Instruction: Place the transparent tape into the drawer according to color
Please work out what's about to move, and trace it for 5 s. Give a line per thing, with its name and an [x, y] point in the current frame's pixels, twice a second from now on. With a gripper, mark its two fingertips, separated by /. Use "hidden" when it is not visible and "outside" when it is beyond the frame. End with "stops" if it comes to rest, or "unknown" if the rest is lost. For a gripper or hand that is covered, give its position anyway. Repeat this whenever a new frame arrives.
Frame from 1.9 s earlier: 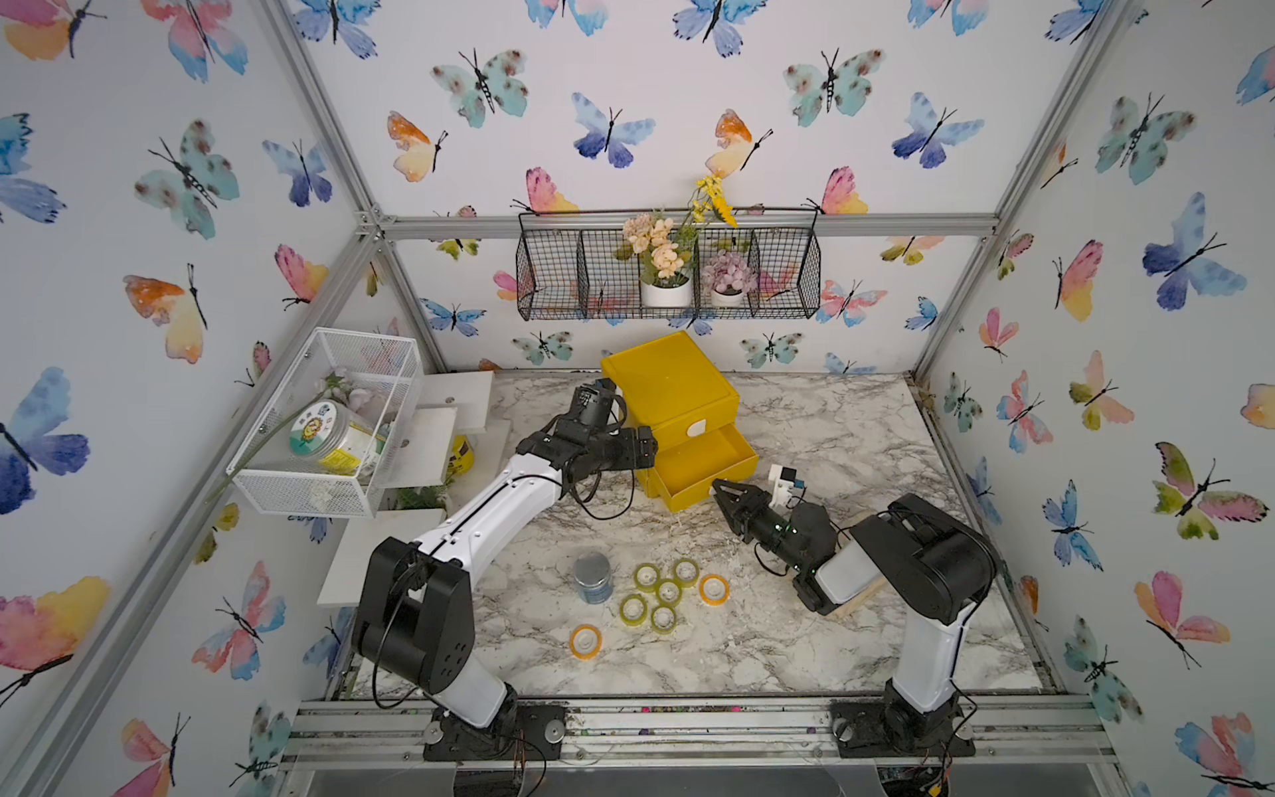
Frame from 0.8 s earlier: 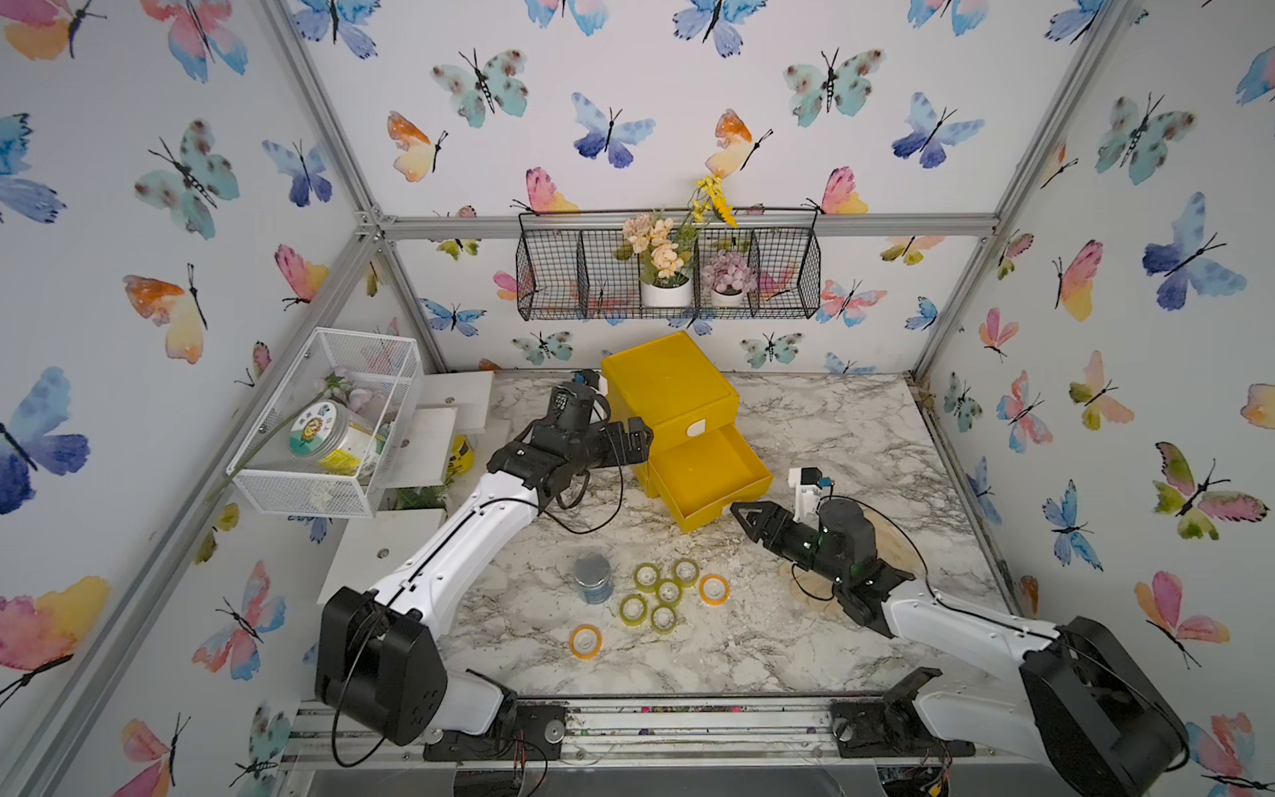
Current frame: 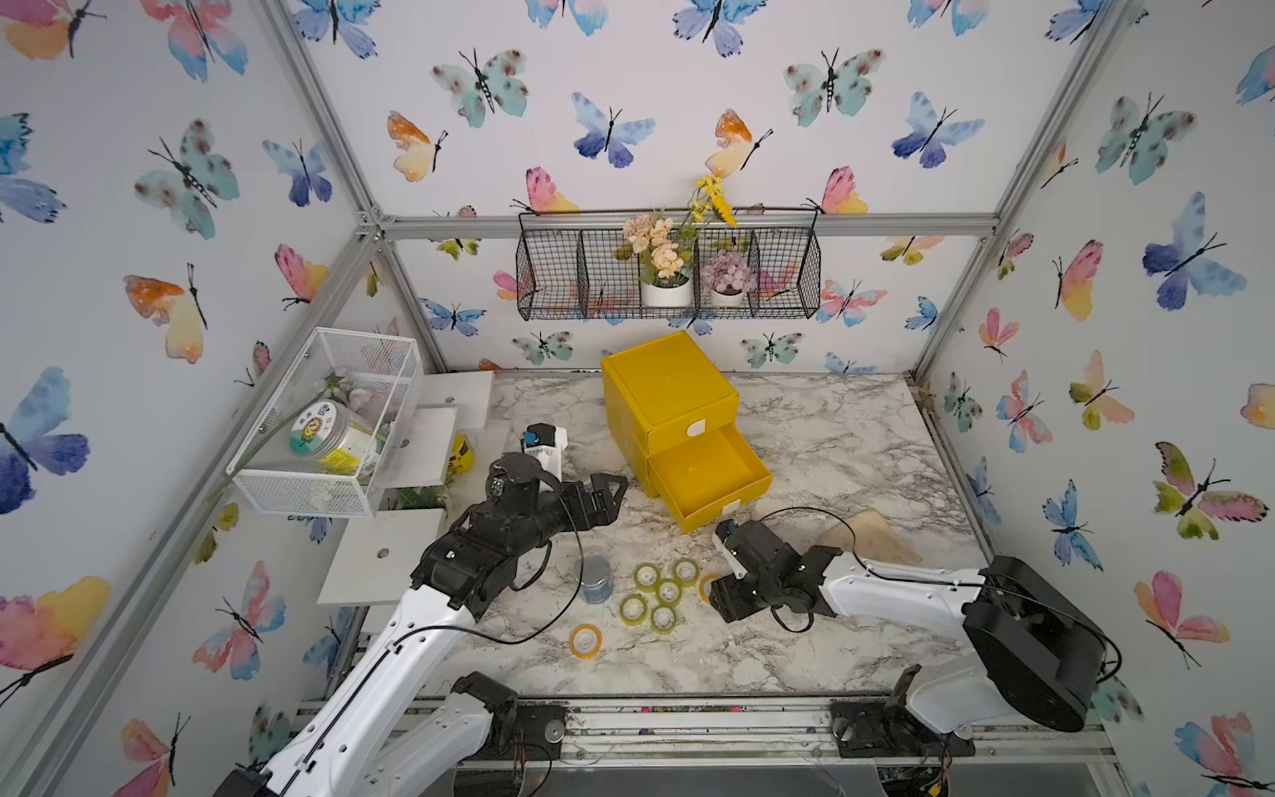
orange tape roll: [713, 588] hidden hidden hidden hidden hidden hidden [709, 484] stops
robot's left gripper: [580, 488]/[627, 483] [579, 503]/[626, 497] [579, 505]/[626, 499] [579, 506]/[626, 500] [571, 506]/[619, 499] [566, 507]/[614, 500] [561, 532]/[609, 522] [570, 565]/[614, 555] [570, 642]/[612, 634] [553, 655]/[594, 643] [561, 654]/[606, 647]
robot's right gripper: [710, 598]/[737, 585] [699, 596]/[727, 579] [699, 594]/[725, 578] [701, 598]/[723, 584] [682, 567]/[704, 551] [700, 464]/[724, 457] [693, 463]/[723, 454] [702, 465]/[732, 457] [707, 478]/[736, 469] stops

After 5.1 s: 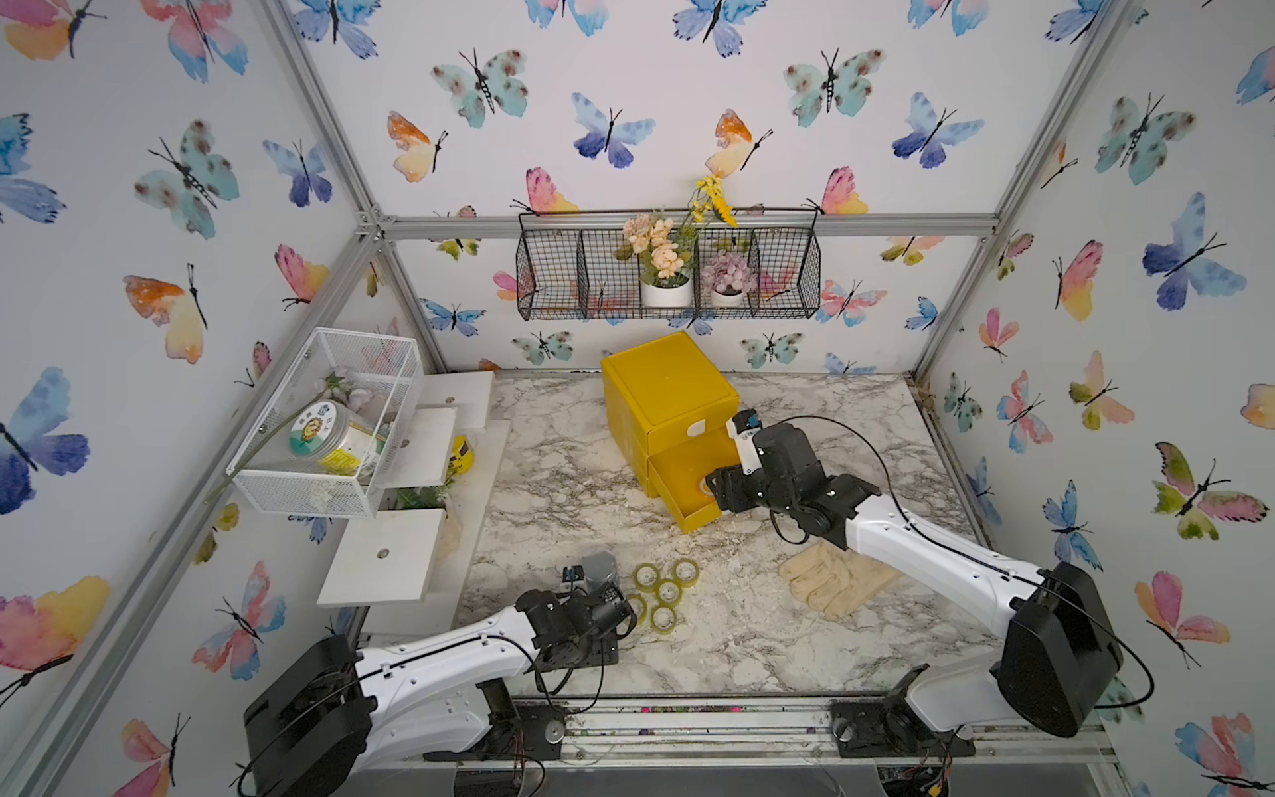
orange tape roll: hidden [586, 658] hidden hidden hidden hidden hidden hidden hidden [689, 496] [689, 496]
robot's left gripper: [563, 654]/[607, 648] [571, 653]/[605, 652] [576, 660]/[617, 662] [581, 665]/[613, 667] [594, 647]/[627, 648] [632, 527]/[665, 525] [679, 480]/[709, 481] [675, 484]/[709, 486] [671, 477]/[716, 478] [632, 451]/[676, 444] [609, 422]/[652, 410]
robot's right gripper: [707, 478]/[737, 469] [707, 479]/[737, 470] [708, 477]/[738, 468] [709, 476]/[739, 467] [714, 476]/[745, 467] [739, 474]/[774, 469] [760, 478]/[796, 476] [762, 480]/[798, 478] [762, 479]/[798, 477] [755, 487]/[790, 485] [742, 509]/[772, 508]

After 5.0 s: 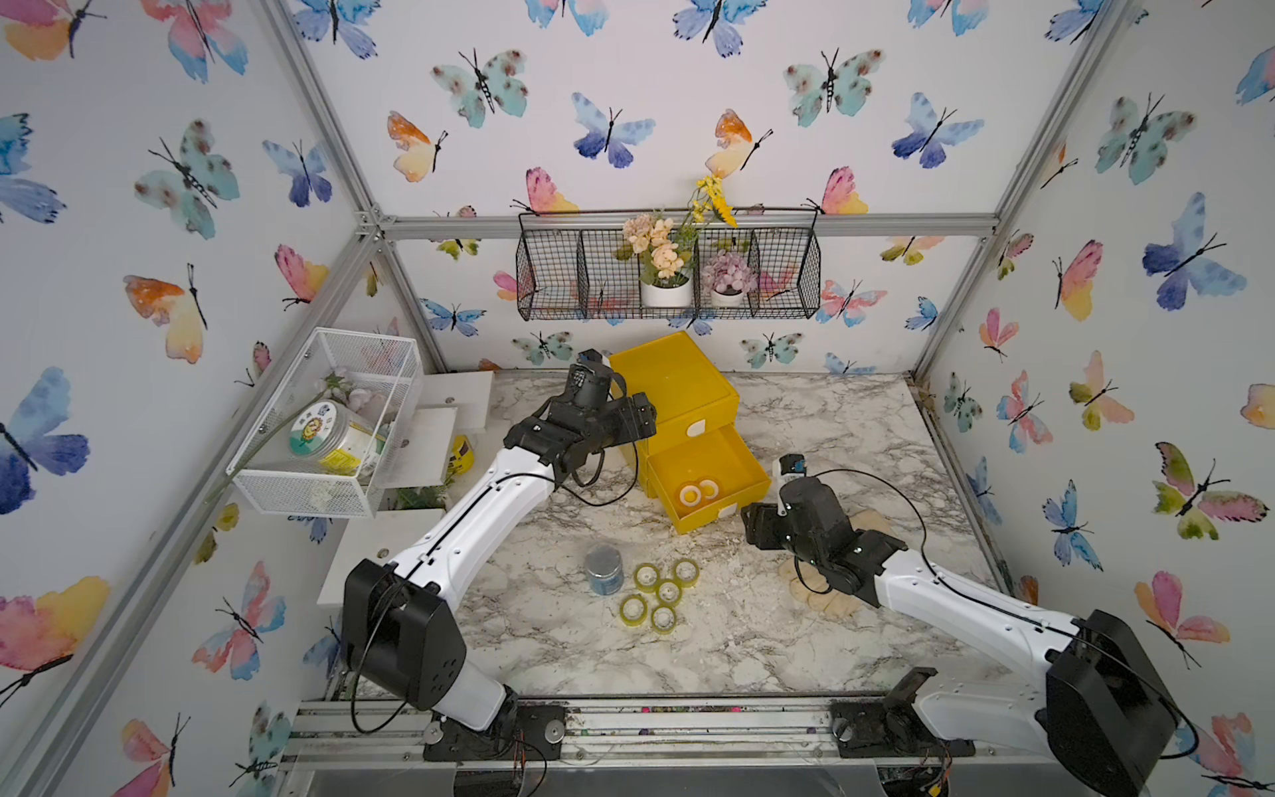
yellow middle drawer: [703, 474] [693, 462] [679, 438] [677, 433] stops
orange tape roll: [707, 488] [701, 478] [685, 448] hidden hidden hidden hidden hidden hidden hidden hidden
orange tape roll: [689, 496] [683, 484] [669, 456] hidden hidden hidden hidden hidden hidden hidden hidden
robot's right gripper: [742, 509]/[772, 508] [718, 496]/[744, 495] [693, 454]/[717, 454] [681, 449]/[703, 449] [694, 467]/[715, 471] [691, 465]/[706, 478] [689, 468]/[700, 484] [688, 460]/[696, 475] [689, 462]/[697, 477] [692, 464]/[697, 474] [705, 476]/[710, 485]

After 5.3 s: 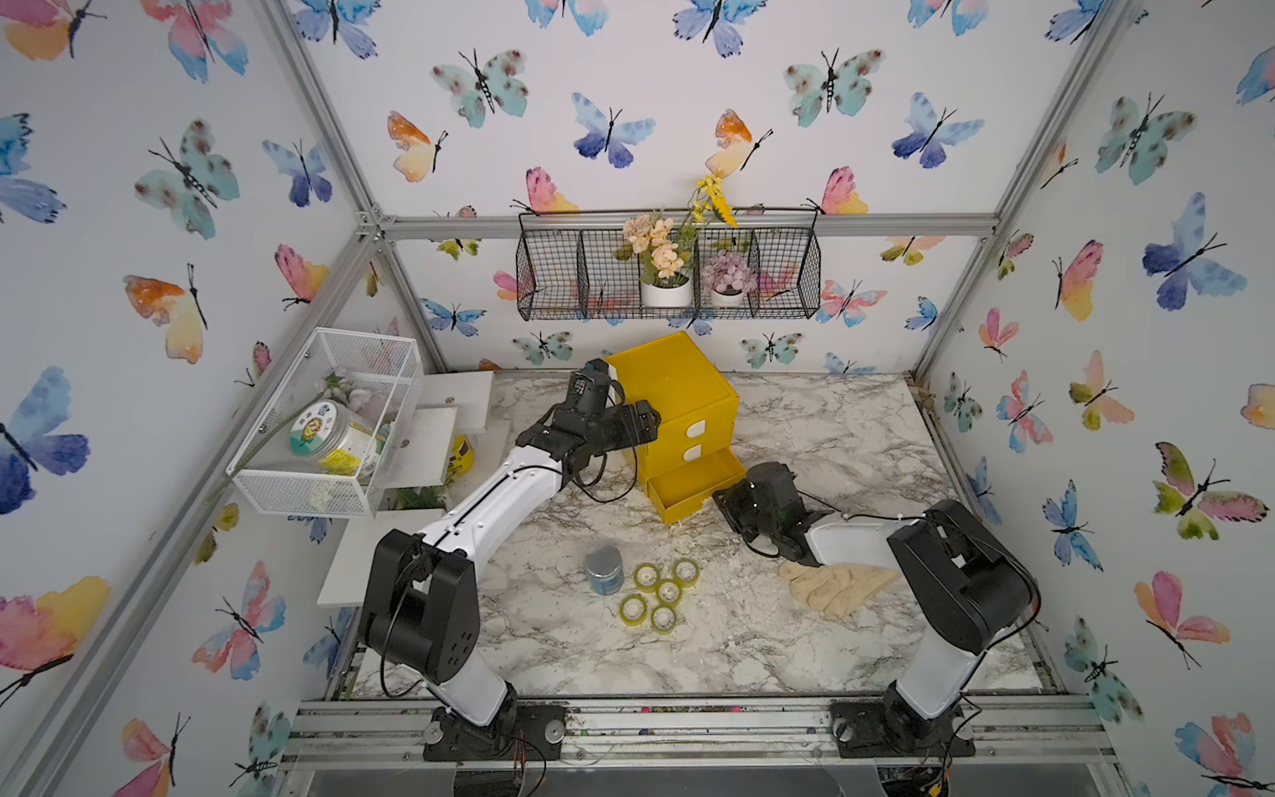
robot's left gripper: [618, 428]/[657, 418] [617, 428]/[656, 418] [613, 431]/[653, 421] [595, 486]/[639, 475] [571, 514]/[617, 504] [562, 520]/[609, 508] [561, 523]/[608, 511] [561, 523]/[608, 511] [561, 529]/[608, 517] [562, 534]/[609, 522] [565, 553]/[610, 542]
robot's right gripper: [715, 490]/[721, 498] [729, 506]/[738, 518] [739, 495]/[756, 511] [719, 543]/[743, 543] [678, 622]/[700, 602] [656, 631]/[677, 604] [649, 635]/[668, 608] [652, 630]/[666, 611] [661, 581]/[676, 565] [695, 476]/[712, 470] [697, 486]/[724, 478]

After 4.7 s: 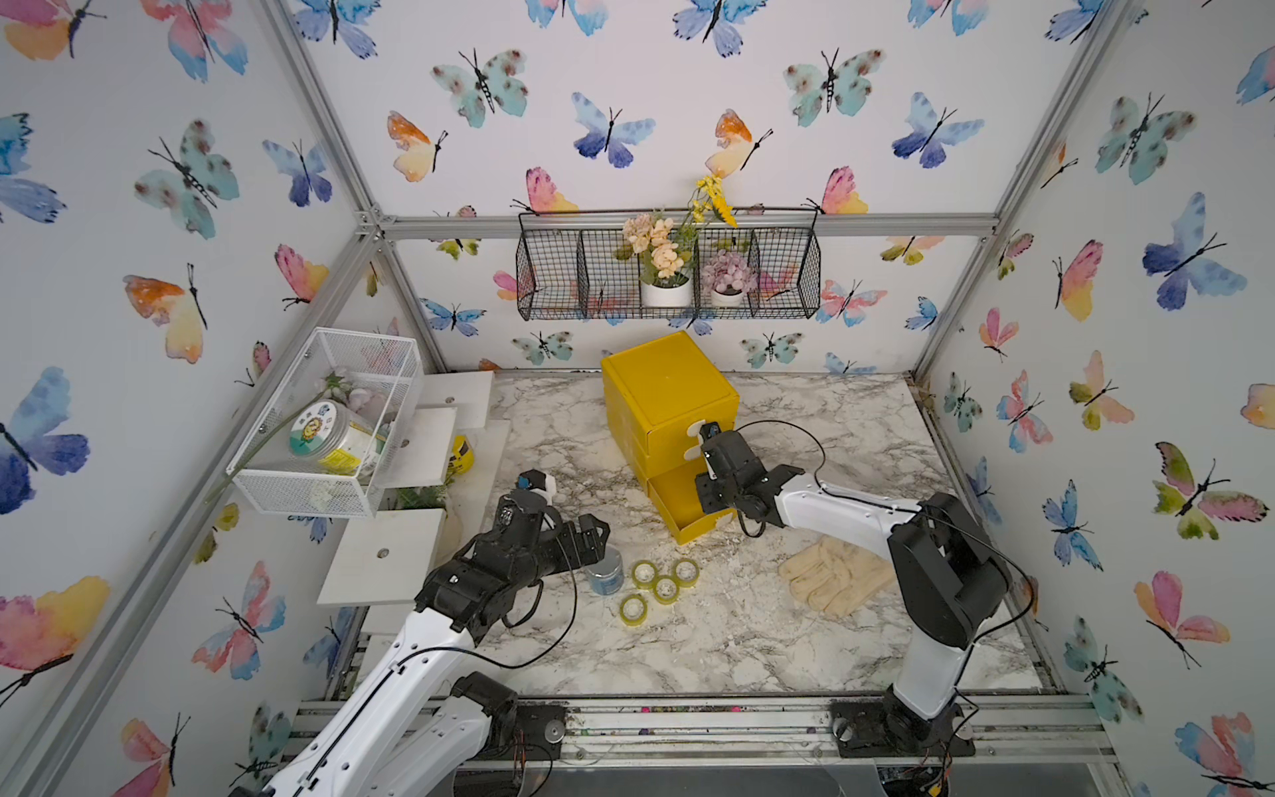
robot's left gripper: [563, 542]/[609, 530] [572, 555]/[617, 547] [624, 606]/[664, 612] [606, 618]/[647, 622] [616, 611]/[650, 617] [621, 608]/[646, 613] [645, 558]/[672, 562] [696, 494]/[721, 498] [697, 490]/[721, 493] [691, 492]/[724, 496] [688, 483]/[729, 486]
robot's right gripper: [700, 481]/[717, 475] [696, 485]/[725, 477] [711, 486]/[740, 480] [715, 493]/[744, 487] [716, 491]/[745, 485] [716, 490]/[746, 484] [723, 492]/[753, 487] [752, 510]/[784, 509] [761, 520]/[793, 519] stops

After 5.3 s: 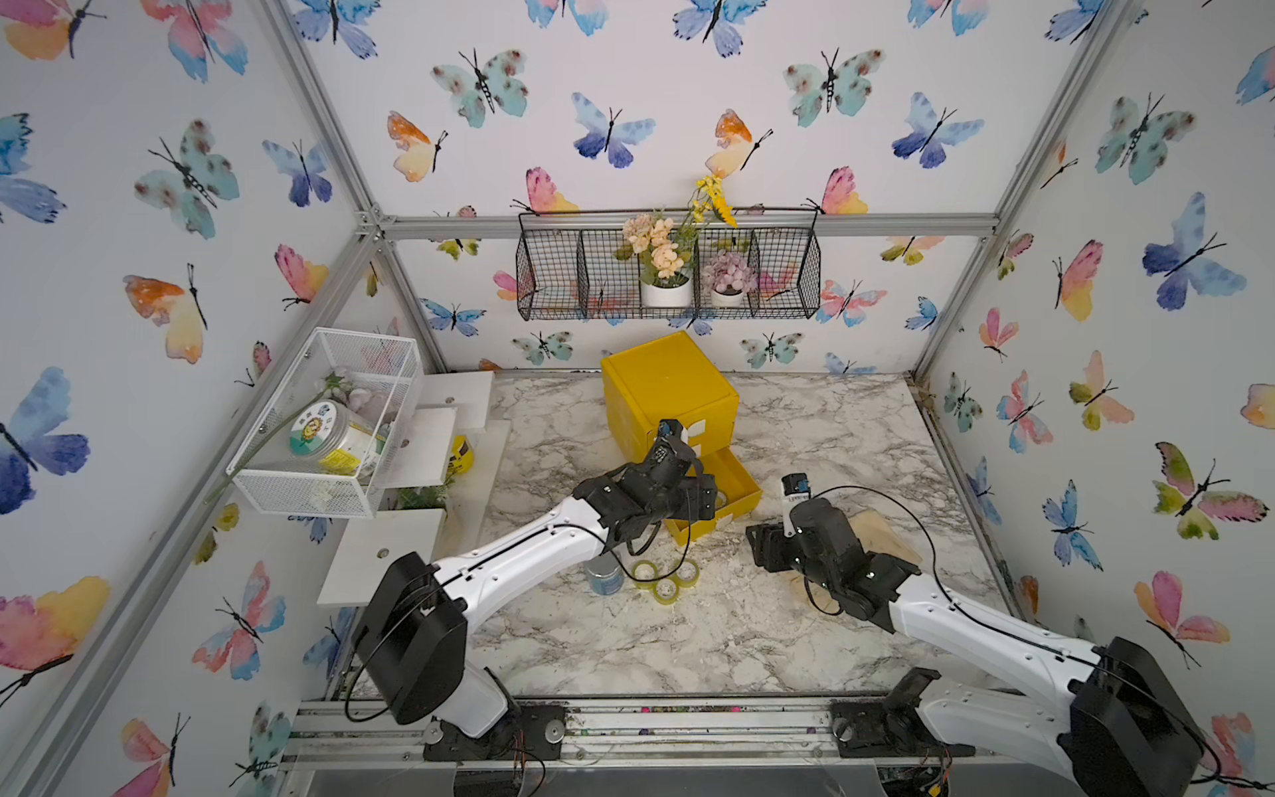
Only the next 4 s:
robot's left gripper: [670, 489]/[716, 492] [619, 516]/[670, 518] [586, 523]/[639, 523] [580, 525]/[634, 524] [580, 525]/[634, 524] [577, 536]/[630, 535] [578, 541]/[631, 540] [587, 548]/[640, 548] [618, 565]/[667, 572]
robot's right gripper: [746, 529]/[776, 525] [684, 597]/[707, 580] [664, 610]/[685, 590] [651, 598]/[672, 579] [656, 605]/[672, 588] [685, 521]/[704, 510] [704, 484]/[723, 479] [700, 481]/[726, 475] [707, 472]/[735, 467]

